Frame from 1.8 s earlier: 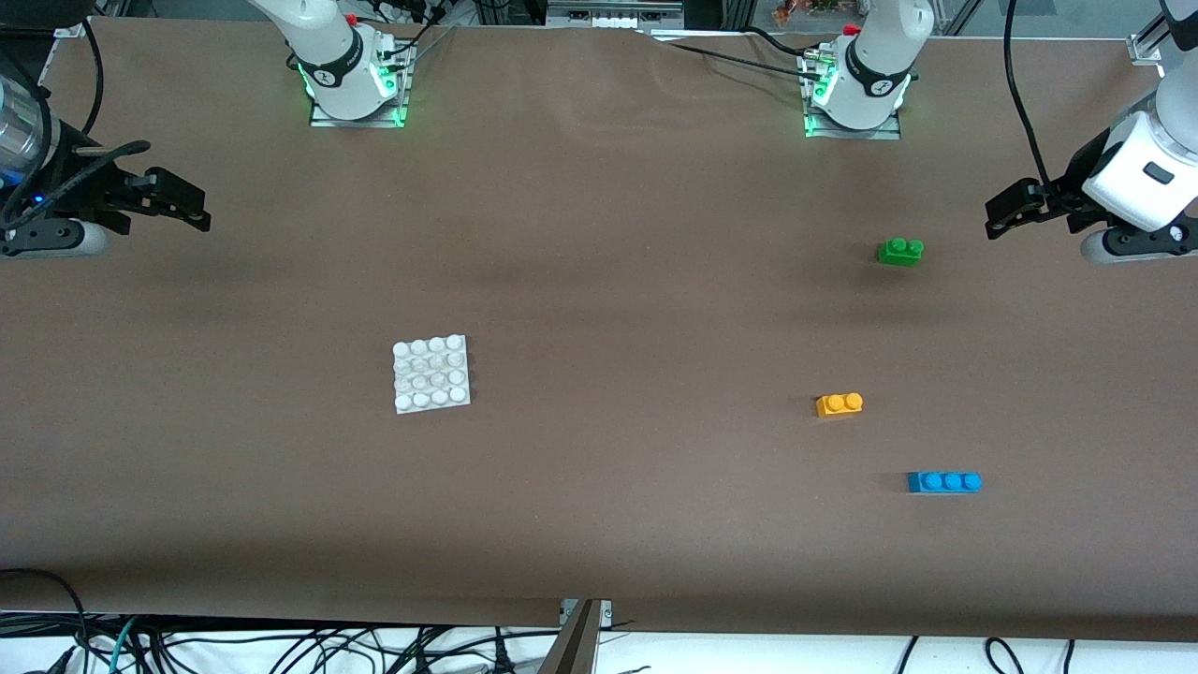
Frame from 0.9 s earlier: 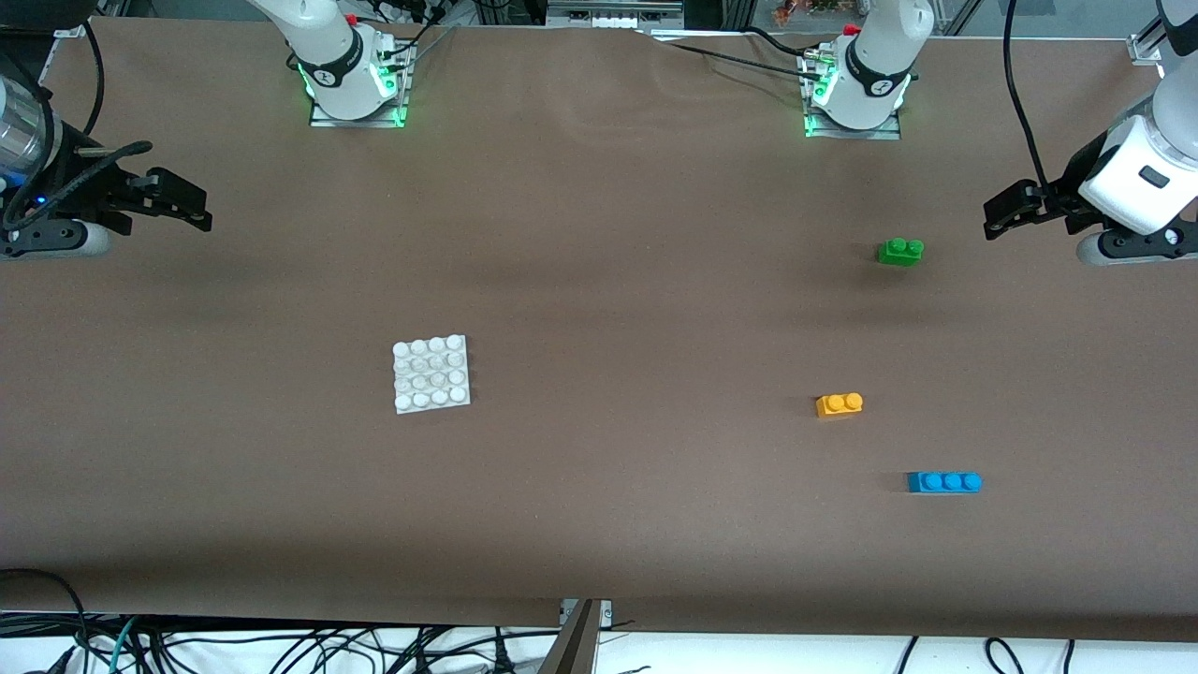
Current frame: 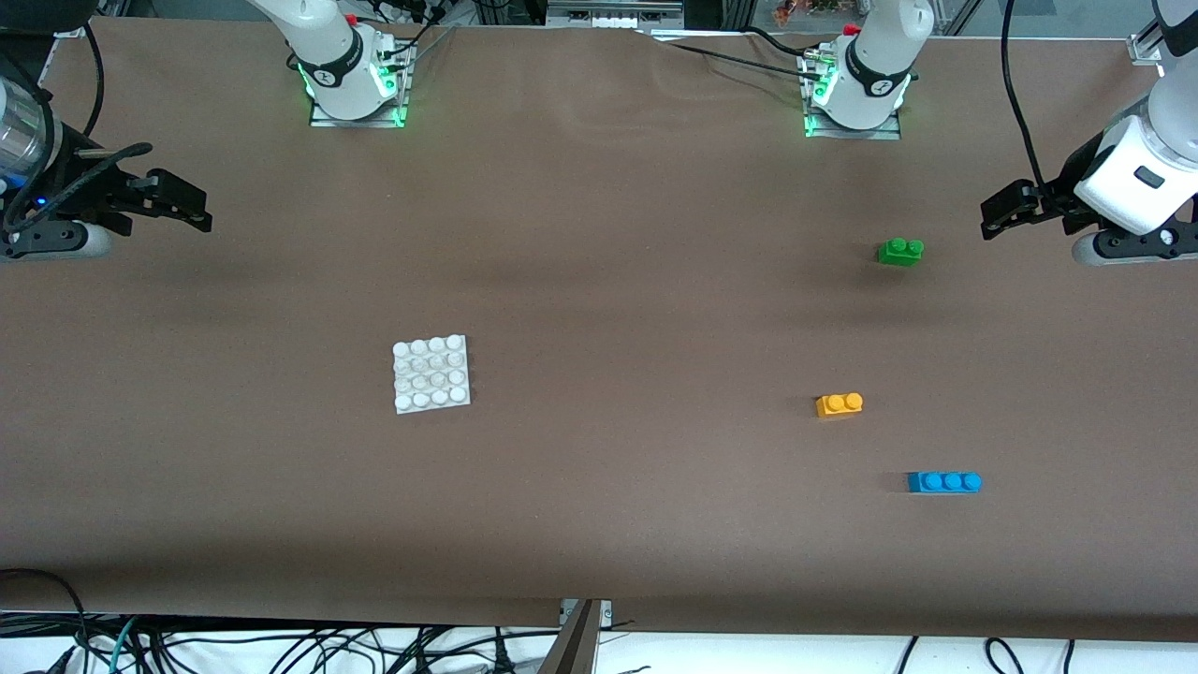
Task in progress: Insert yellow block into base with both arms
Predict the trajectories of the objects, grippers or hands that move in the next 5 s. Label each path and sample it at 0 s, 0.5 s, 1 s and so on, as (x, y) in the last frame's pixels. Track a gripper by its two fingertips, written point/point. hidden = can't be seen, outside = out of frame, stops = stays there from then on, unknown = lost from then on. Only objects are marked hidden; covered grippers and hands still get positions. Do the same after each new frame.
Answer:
robot's right gripper: (134, 229)/(206, 225) (134, 229)/(206, 225) (134, 229)/(206, 226) (135, 230)/(206, 226) (134, 230)/(206, 226) (134, 230)/(206, 226) (223, 278)/(287, 274) (304, 331)/(360, 331) (356, 355)/(406, 354) (377, 366)/(425, 364) (383, 373)/(428, 372)

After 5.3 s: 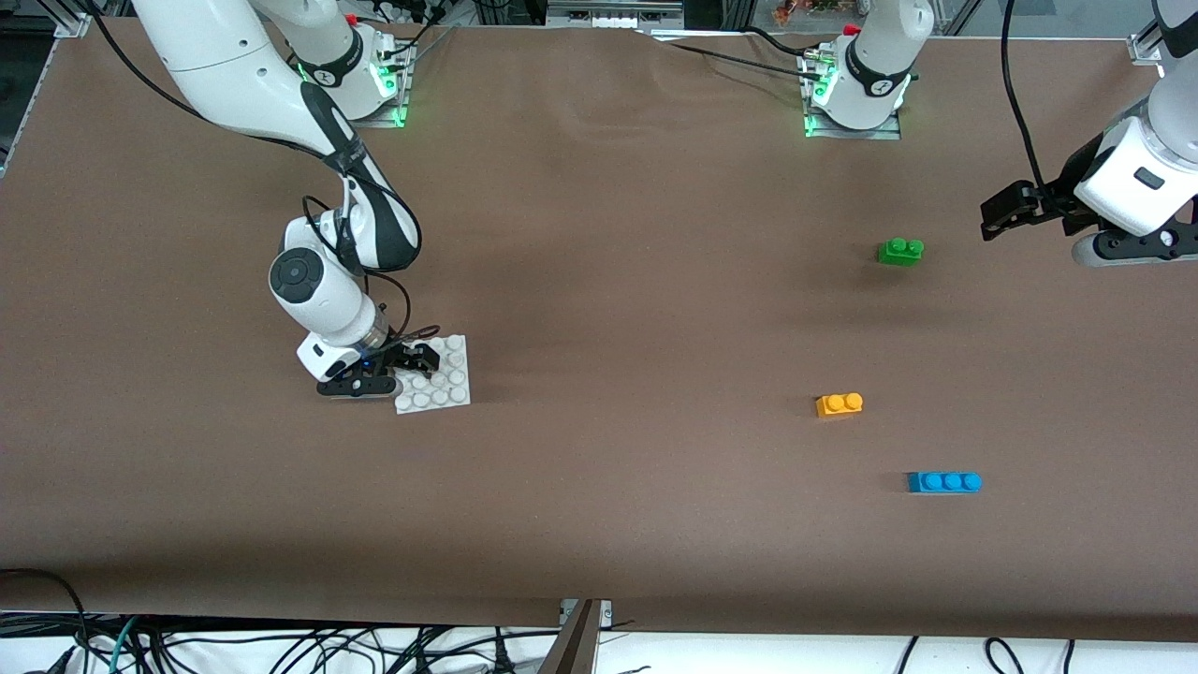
white studded base plate: (431, 374) (441, 376) (482, 366) (556, 350) (607, 341) (627, 337) (647, 333) stops
robot's right gripper: (386, 376)/(427, 374) (398, 377)/(429, 377) (444, 366)/(475, 365) (525, 348)/(555, 347) (586, 335)/(615, 333) (612, 332)/(639, 330) (606, 340)/(642, 338) (531, 367)/(583, 371) (415, 394)/(469, 403) (335, 382)/(393, 388) (222, 312)/(287, 315)

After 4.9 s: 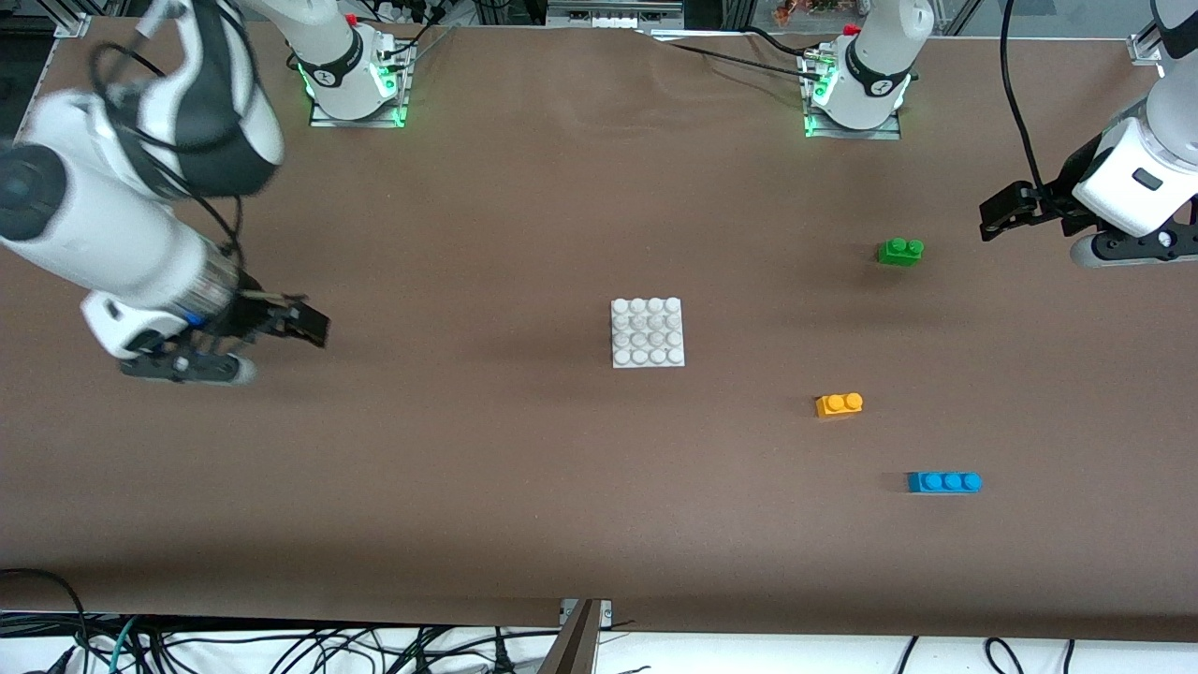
robot's left gripper: (985, 234)/(1060, 228) (987, 236)/(1061, 230) (989, 244)/(1063, 238) (954, 294)/(1022, 289) (896, 368)/(955, 366) (843, 386)/(897, 388) (813, 395)/(864, 397) (817, 397)/(868, 398) stops
robot's right gripper: (254, 334)/(318, 338) (167, 273)/(232, 275) (159, 255)/(225, 255) (162, 253)/(227, 253) (167, 265)/(231, 265) (155, 266)/(219, 268) (155, 269)/(219, 271) (157, 276)/(221, 278) (157, 277)/(221, 279) (169, 263)/(238, 261) (179, 263)/(248, 258)

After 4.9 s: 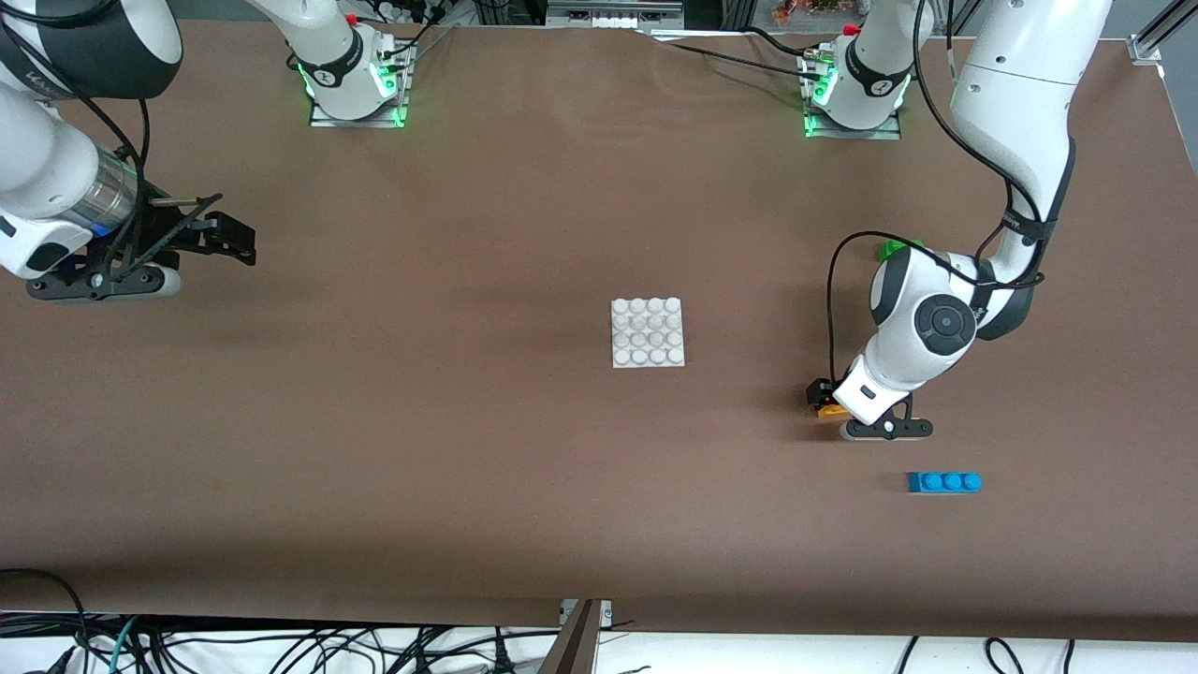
yellow block: (839, 404) (839, 405) (834, 405) (804, 392) hidden hidden hidden hidden hidden (650, 318) (650, 318)
robot's left gripper: (817, 405)/(862, 405) (824, 407)/(857, 406) (826, 410)/(858, 410) (818, 401)/(854, 400) (716, 362)/(752, 361) (658, 328)/(692, 328) (640, 315)/(673, 316) (632, 319)/(664, 321) stops
robot's right gripper: (180, 263)/(249, 258) (167, 264)/(238, 259) (160, 264)/(233, 259) stops

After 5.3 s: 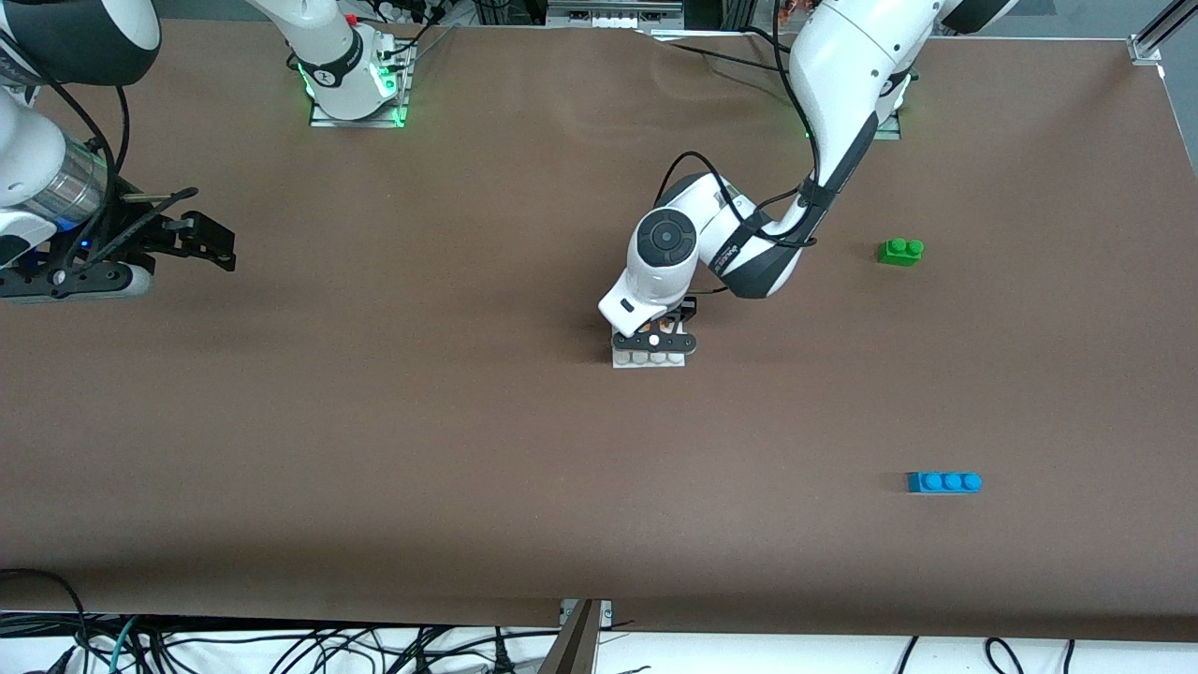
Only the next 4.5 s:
robot's left gripper: (632, 318)/(664, 320) (633, 319)/(665, 321) (633, 319)/(665, 321) (628, 319)/(672, 321) (630, 326)/(681, 327) (685, 320)/(745, 314) (771, 276)/(839, 267) (882, 257)/(957, 256) (973, 260)/(1046, 257) (974, 250)/(1045, 247)

